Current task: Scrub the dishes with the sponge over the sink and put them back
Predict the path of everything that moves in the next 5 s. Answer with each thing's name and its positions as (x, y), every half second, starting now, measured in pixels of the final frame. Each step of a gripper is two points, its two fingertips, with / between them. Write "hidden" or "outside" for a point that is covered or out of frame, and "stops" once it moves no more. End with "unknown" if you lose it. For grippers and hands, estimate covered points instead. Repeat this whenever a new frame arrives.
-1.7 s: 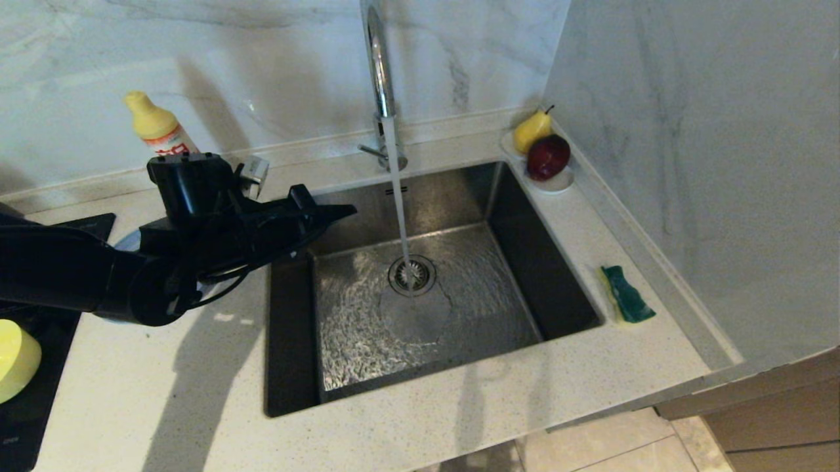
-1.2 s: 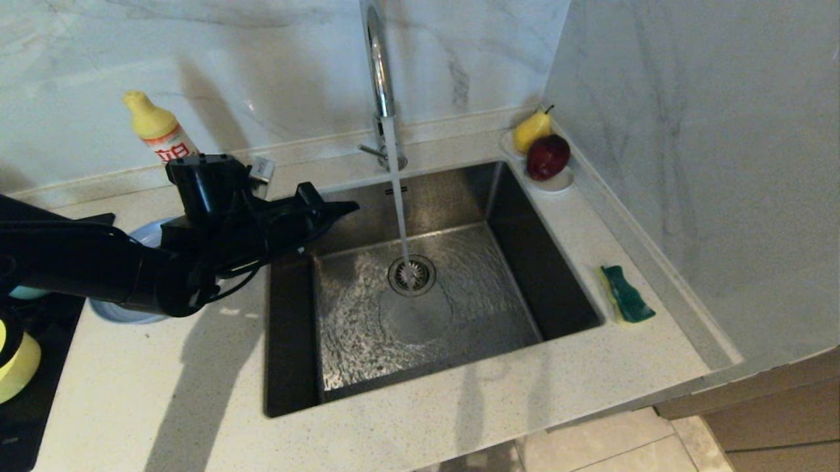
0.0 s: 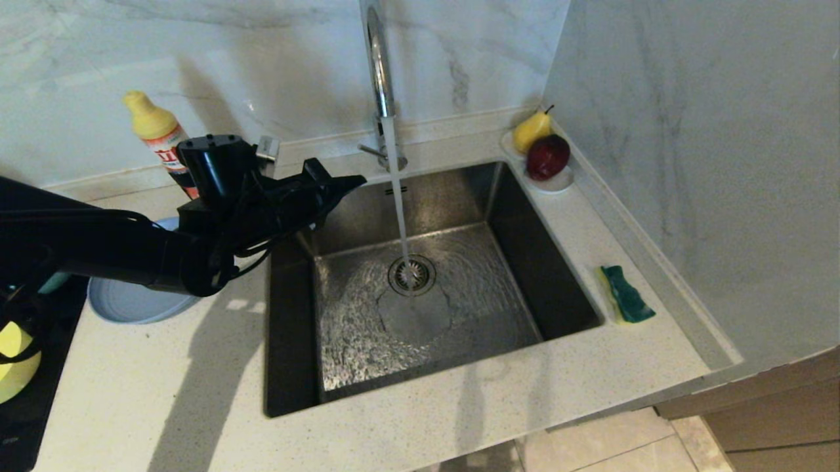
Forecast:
robot's left gripper: (359, 180)/(359, 180) (360, 177)/(361, 177) (361, 166)/(361, 166) (360, 156)/(360, 155) (364, 149)/(364, 149) (365, 146)/(365, 146) (365, 154)/(365, 153) (345, 172)/(345, 171) (198, 198)/(199, 197) outside outside

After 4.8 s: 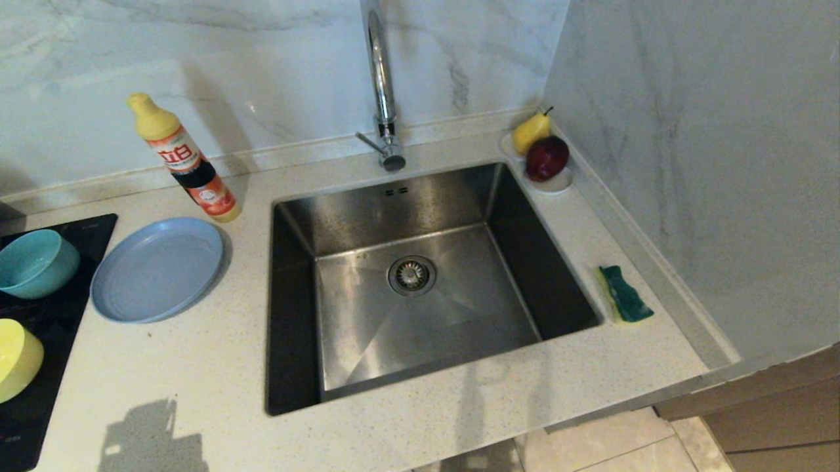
robot's left gripper: outside outside outside outside outside outside outside outside outside outside outside/(3, 310)

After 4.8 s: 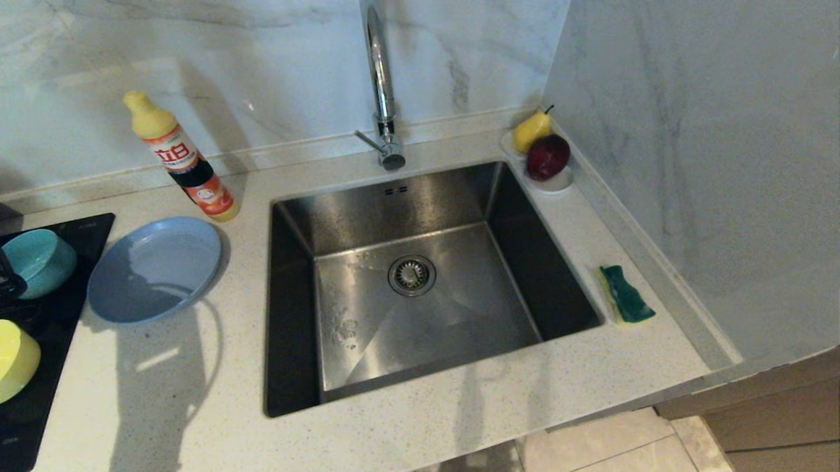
yellow bowl: (7, 359) (7, 359) (7, 359) (7, 359) (6, 360) (4, 361) (3, 363) (2, 343) (17, 303) (76, 260) (127, 243)
robot's left gripper: outside outside/(18, 309) outside/(34, 322) outside/(49, 328) outside/(57, 328) outside/(56, 335) (17, 344)/(19, 344) (5, 330)/(6, 329) (27, 271)/(28, 270) (113, 217)/(114, 217) (159, 221)/(160, 221)

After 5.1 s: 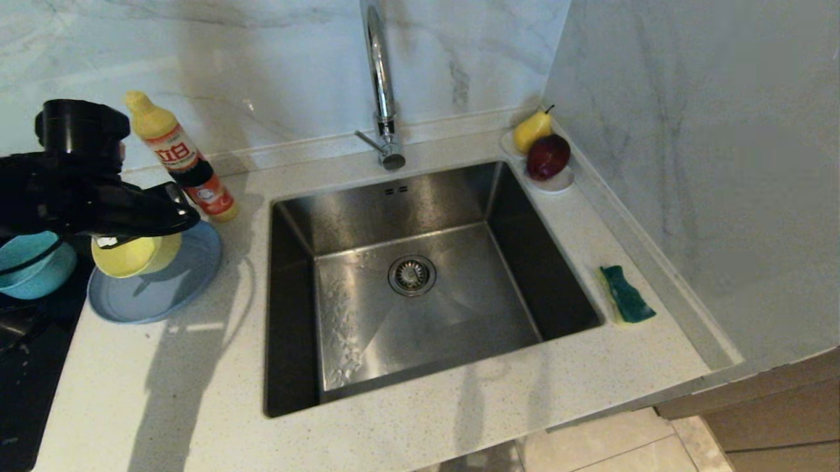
yellow bowl: (136, 240) (161, 239) (157, 248) (153, 264) stops
robot's left gripper: (171, 220)/(172, 220) (195, 222)/(196, 222) (192, 234)/(193, 234) (191, 250)/(192, 250) (192, 252)/(193, 252) (171, 246)/(210, 239) (134, 195)/(180, 181) (51, 173)/(52, 173) outside/(14, 197) outside/(44, 218) (6, 263)/(65, 227)

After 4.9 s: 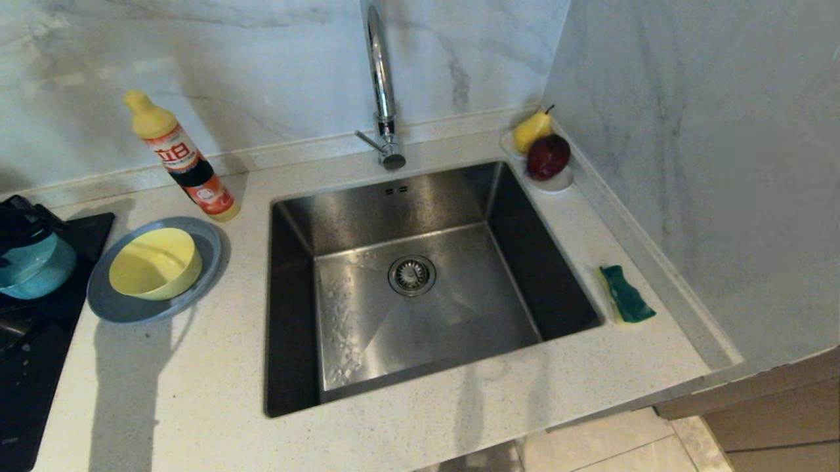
teal bowl: (33, 264) (33, 264) (33, 264) (33, 264) (36, 261) (44, 255) (52, 249) (83, 252) (105, 258) (115, 261) (119, 266)
robot's left gripper: (3, 262)/(61, 227) (18, 256)/(76, 219) (28, 249)/(86, 214) (54, 252)/(109, 220) (76, 250)/(95, 238) (60, 229)/(62, 228) (61, 221)/(64, 220) (137, 224)/(140, 223) (147, 236)/(149, 235) (157, 245)/(160, 244) (164, 248)/(167, 247)

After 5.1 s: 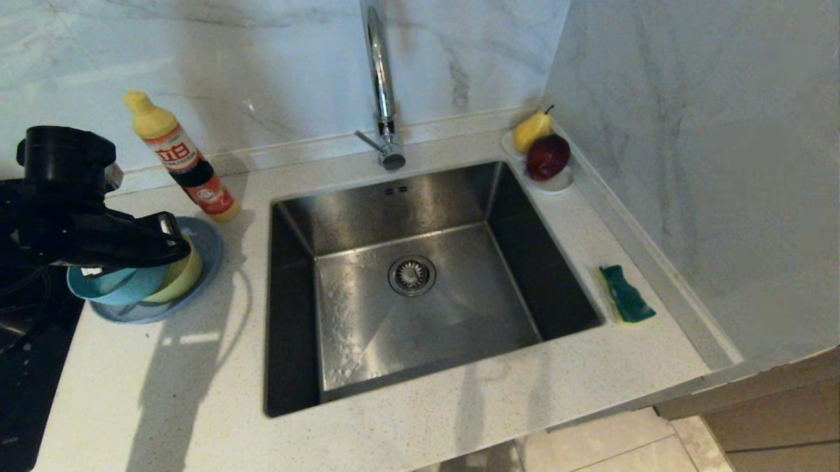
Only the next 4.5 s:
teal bowl: (119, 266) (124, 262) (121, 246) (138, 252) (145, 258) (152, 262) stops
robot's left gripper: (165, 249)/(167, 248) (165, 241)/(168, 240) (164, 229)/(167, 228) (180, 234)/(182, 233) (184, 240)/(187, 239) (164, 243)/(198, 233) (134, 215)/(186, 199) (125, 143)/(126, 143) (41, 169)/(42, 169) outside

